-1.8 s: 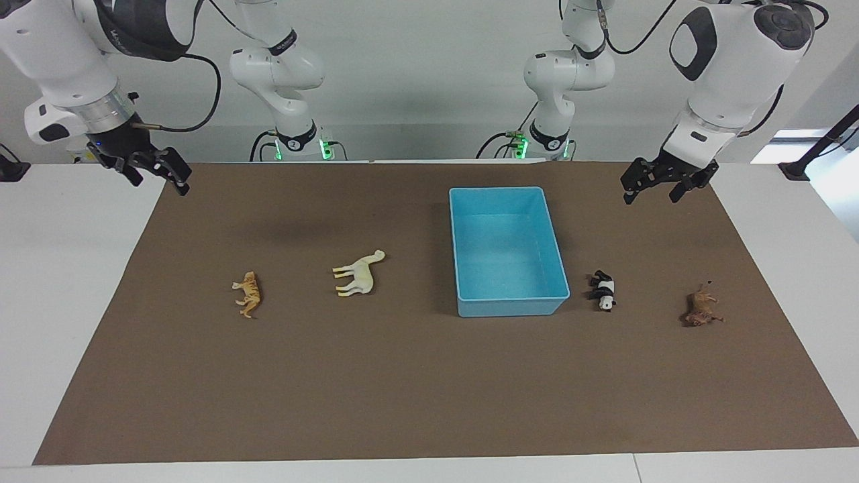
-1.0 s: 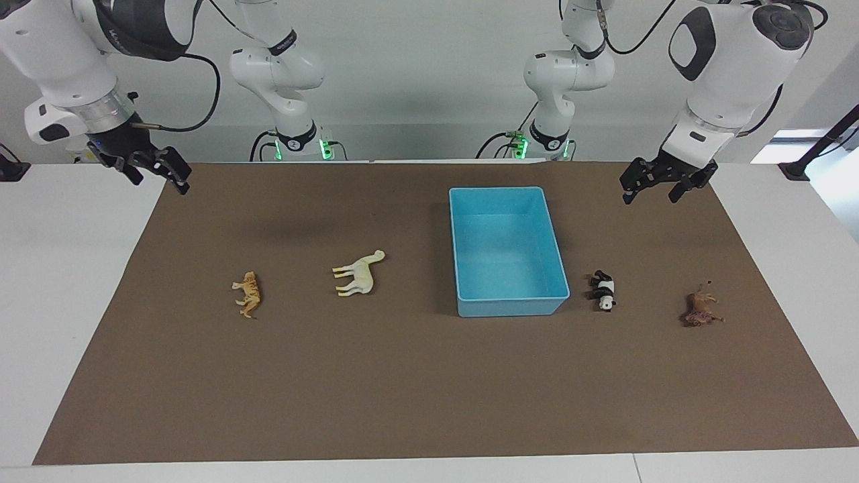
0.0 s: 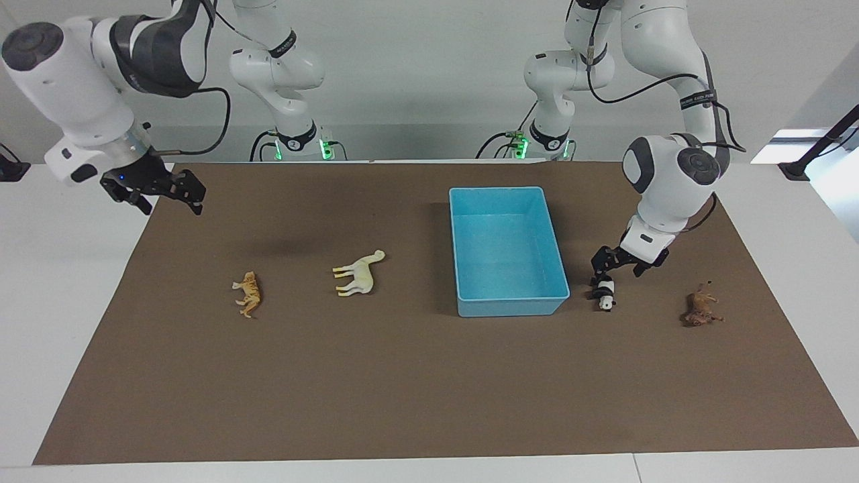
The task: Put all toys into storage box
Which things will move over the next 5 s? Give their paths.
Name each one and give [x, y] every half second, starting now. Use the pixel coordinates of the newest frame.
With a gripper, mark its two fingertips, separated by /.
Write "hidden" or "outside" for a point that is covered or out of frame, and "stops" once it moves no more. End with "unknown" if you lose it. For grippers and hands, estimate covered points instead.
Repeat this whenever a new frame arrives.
toy panda: [603, 290] [603, 290] [603, 290] [604, 291] [578, 266] [518, 253] [478, 241] [471, 236] stops
orange toy tiger: [248, 294] [248, 294] [248, 294] [248, 294] [248, 294] [247, 296] [248, 298] [261, 294] [361, 261] [518, 211] [514, 251]
robot's left gripper: [602, 278]/[638, 275] [592, 279]/[626, 276] [583, 289]/[617, 288] [596, 291]/[614, 290] [587, 259]/[603, 256] [504, 241]/[526, 234] [573, 244]/[611, 238] [689, 270]/[731, 271] [682, 282]/[723, 286] [679, 297]/[721, 302] [680, 302]/[721, 306]
robot's right gripper: [147, 211]/[194, 211] [189, 276]/[233, 268] [214, 292]/[255, 280] [224, 303]/[263, 292] [228, 303]/[266, 291] [240, 301]/[259, 295] [246, 302]/[259, 297] [279, 286]/[295, 283] [443, 227]/[459, 225] [513, 219]/[527, 217] [493, 226]/[523, 226]

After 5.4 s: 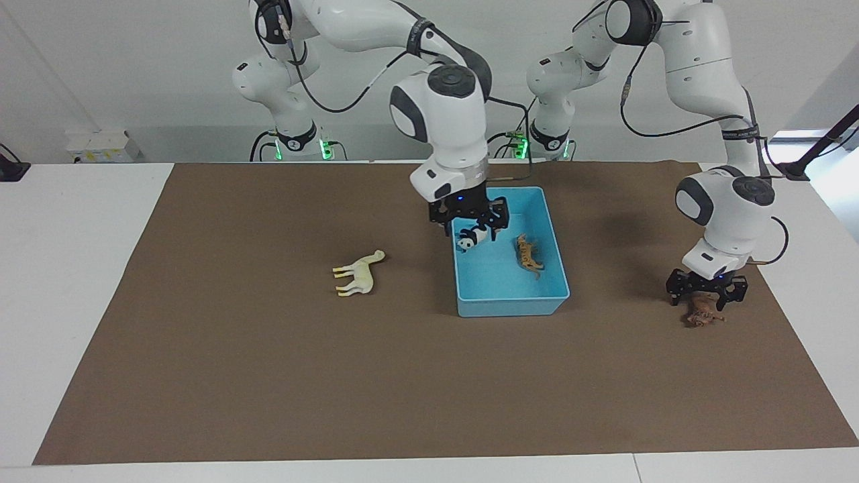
brown toy lion: [702, 309] [699, 309] [692, 309] [598, 283] [492, 253] stops
cream toy horse: [360, 274] [360, 274] [360, 274] [360, 274] [359, 275] [361, 274] [392, 247] [466, 218] [495, 223] [501, 236] [499, 244]
robot's left gripper: [678, 303]/[719, 308] [689, 308]/[707, 310] [670, 297]/[685, 296] [555, 254]/[569, 251] [498, 240]/[517, 234] [553, 210]/[591, 201] [606, 189]/[648, 185] [609, 203]/[650, 199] stops
robot's right gripper: [429, 241]/[471, 246] [357, 275]/[398, 279] [334, 282]/[371, 284] [343, 285]/[379, 285] [346, 290]/[374, 289] [351, 290]/[370, 290] [380, 255]/[403, 256] [468, 224]/[491, 226] [497, 235]/[518, 237] [486, 230]/[524, 238] [434, 232]/[475, 245]

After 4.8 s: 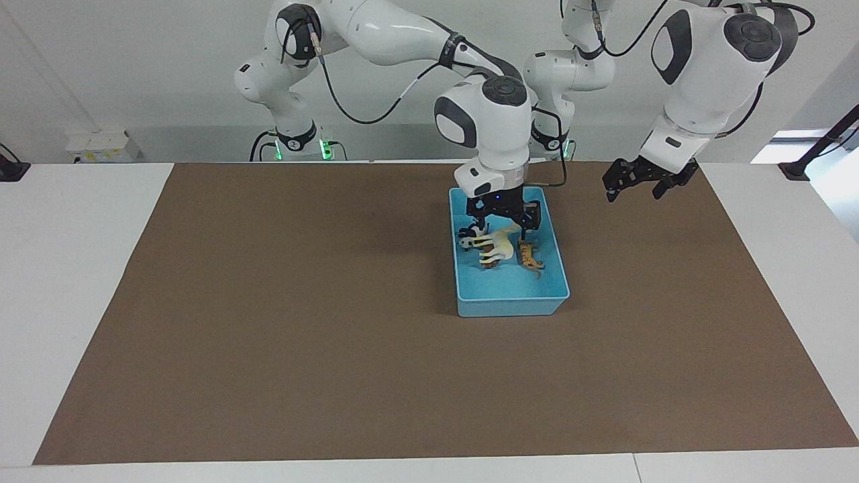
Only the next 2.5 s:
robot's right gripper: [478, 230]/[518, 240] [359, 249]/[402, 260] [227, 282]/[276, 280] [164, 219]/[212, 219] [149, 196]/[198, 196] [148, 189]/[198, 189]

